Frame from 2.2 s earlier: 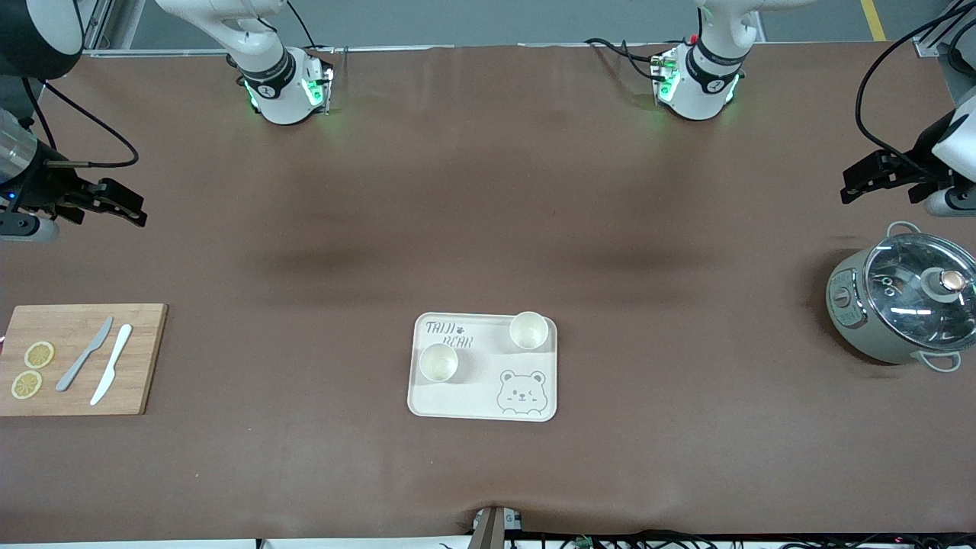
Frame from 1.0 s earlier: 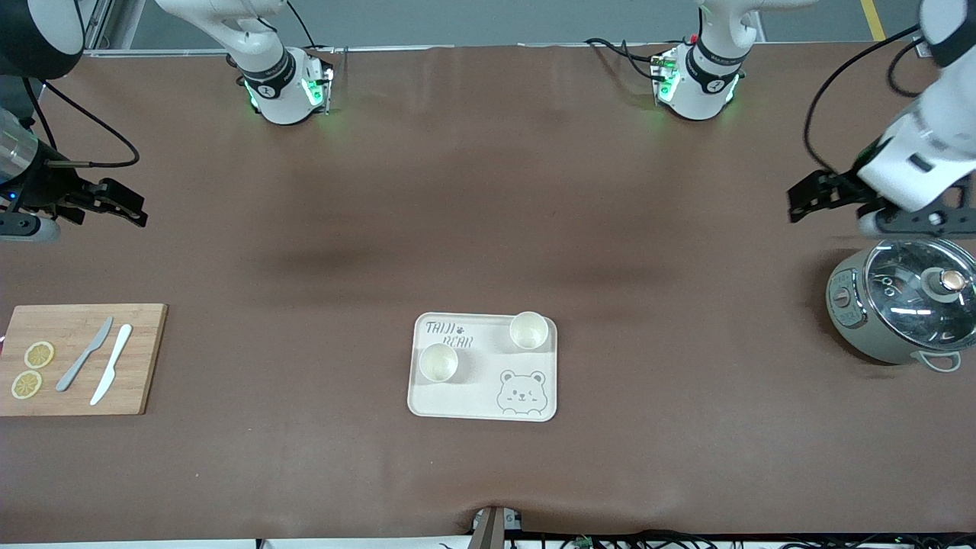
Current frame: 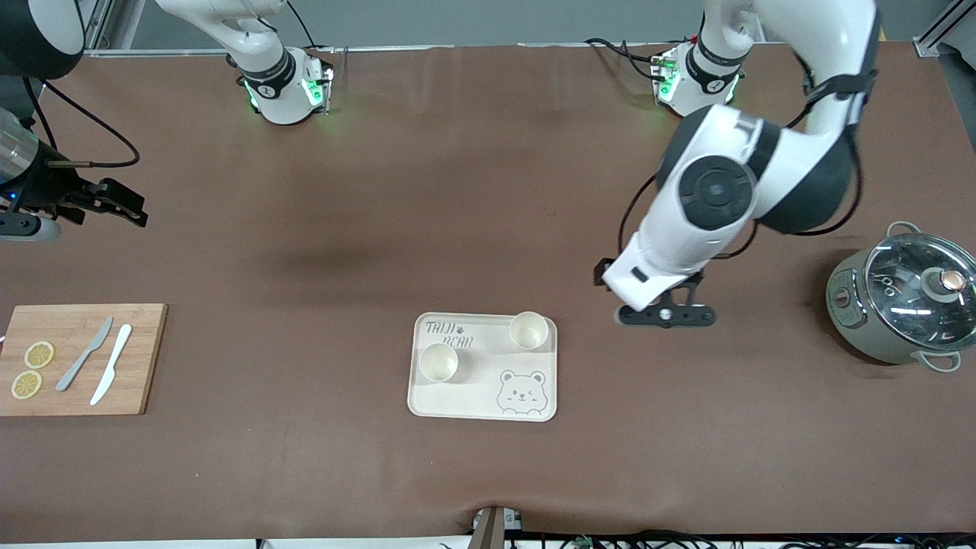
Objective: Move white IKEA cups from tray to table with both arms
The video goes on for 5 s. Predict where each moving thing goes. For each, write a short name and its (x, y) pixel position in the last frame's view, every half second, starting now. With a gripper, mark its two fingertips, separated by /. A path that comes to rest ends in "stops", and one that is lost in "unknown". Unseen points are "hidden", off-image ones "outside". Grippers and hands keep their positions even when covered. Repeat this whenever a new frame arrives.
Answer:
white cup: (528, 331) (528, 331) (528, 331) (528, 331) (528, 331) (528, 331) (528, 331) (528, 331) (529, 328) (532, 321) (544, 313)
robot's left gripper: (609, 286)/(662, 287) (563, 311)/(611, 311) (533, 320)/(579, 320) (528, 330)/(572, 330) (529, 337)/(572, 337) (530, 334)/(572, 333) (531, 333)/(569, 332) (543, 334)/(552, 333) (545, 333)/(547, 333) (543, 334)/(545, 334) (560, 312)/(562, 312)

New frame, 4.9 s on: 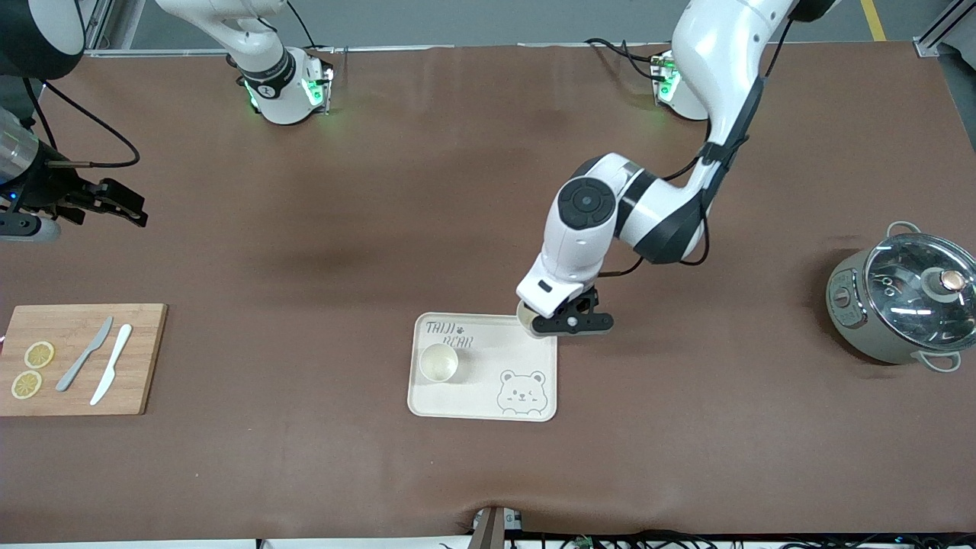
white cup: (535, 316) (601, 296) (667, 277) (726, 260) (747, 260) (752, 261) (755, 263) (762, 268) (758, 270) stops
robot's left gripper: (555, 316)/(557, 316) (621, 284)/(623, 284) (703, 266)/(705, 266) (744, 267)/(746, 267) (769, 267)/(770, 268) (767, 267)/(769, 268) (772, 269)/(773, 269) (778, 274)/(779, 274) (773, 275)/(775, 275) stops
robot's right gripper: (86, 220)/(143, 222) (108, 226)/(165, 229) (222, 252)/(275, 262) (312, 311)/(358, 327) (352, 343)/(395, 358) (361, 356)/(402, 371) (378, 352)/(417, 368) (397, 344)/(435, 359) (402, 345)/(439, 360) (403, 347)/(437, 361) (411, 351)/(431, 359)

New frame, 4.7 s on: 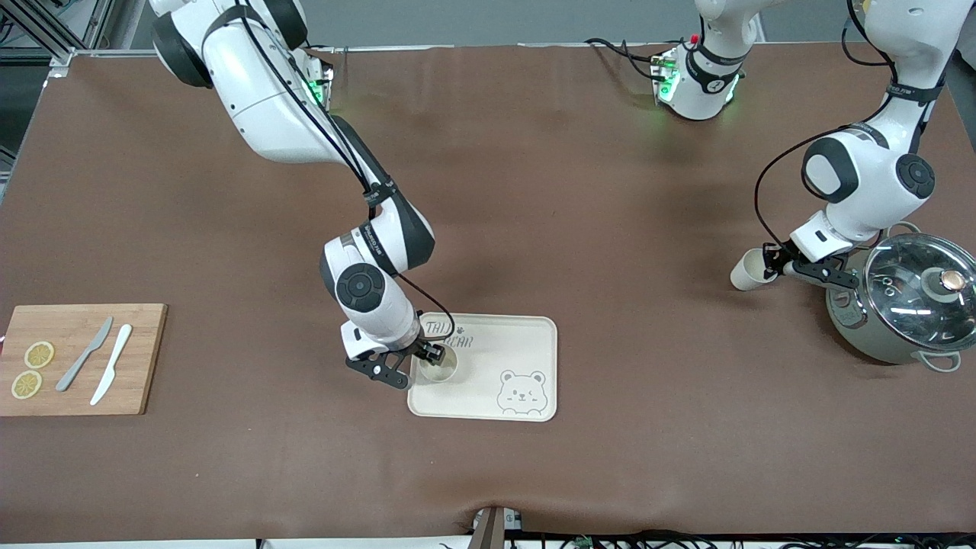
white cup: (439, 363) (436, 362) (434, 360) (433, 360) (421, 346) (341, 311) (241, 284) (217, 289) (216, 301) (224, 311) (241, 323)
robot's left gripper: (767, 274)/(769, 274) (767, 275)/(773, 277) (761, 274)/(785, 280) (761, 274)/(786, 281) (766, 269)/(791, 277) (780, 252)/(806, 260) (814, 231)/(843, 237) (799, 233)/(831, 236) (795, 222)/(850, 226) (793, 223)/(854, 223) (774, 231)/(835, 230)
robot's right gripper: (407, 349)/(434, 360) (415, 353)/(428, 358) (421, 355)/(423, 356) (421, 355)/(423, 356) (415, 345)/(417, 345) (331, 306)/(332, 306) (224, 283)/(226, 283) (176, 291)/(178, 291) (206, 306)/(207, 306) (208, 315)/(210, 315) (229, 327)/(231, 327)

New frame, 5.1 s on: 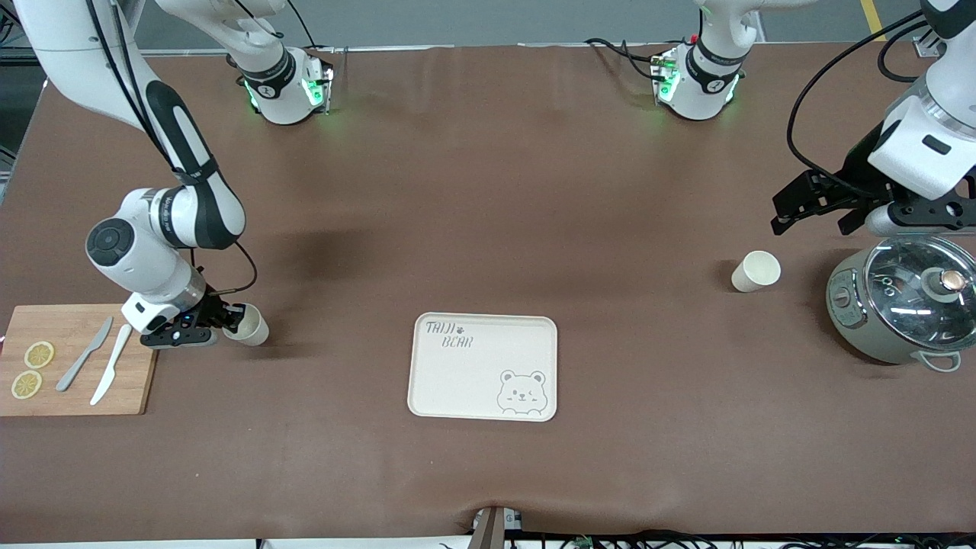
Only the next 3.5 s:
robot's left gripper: (775, 231)/(836, 231) (780, 236)/(841, 235) (825, 237)/(890, 240) (837, 228)/(902, 229) (838, 215)/(903, 217) (833, 219)/(898, 220) (830, 220)/(894, 222) (826, 220)/(889, 223)
robot's right gripper: (231, 328)/(233, 328) (235, 332)/(237, 332) (224, 333)/(247, 332) (203, 333)/(244, 330) (178, 310)/(222, 306) (138, 269)/(187, 264) (114, 232)/(168, 228) (84, 206)/(143, 202)

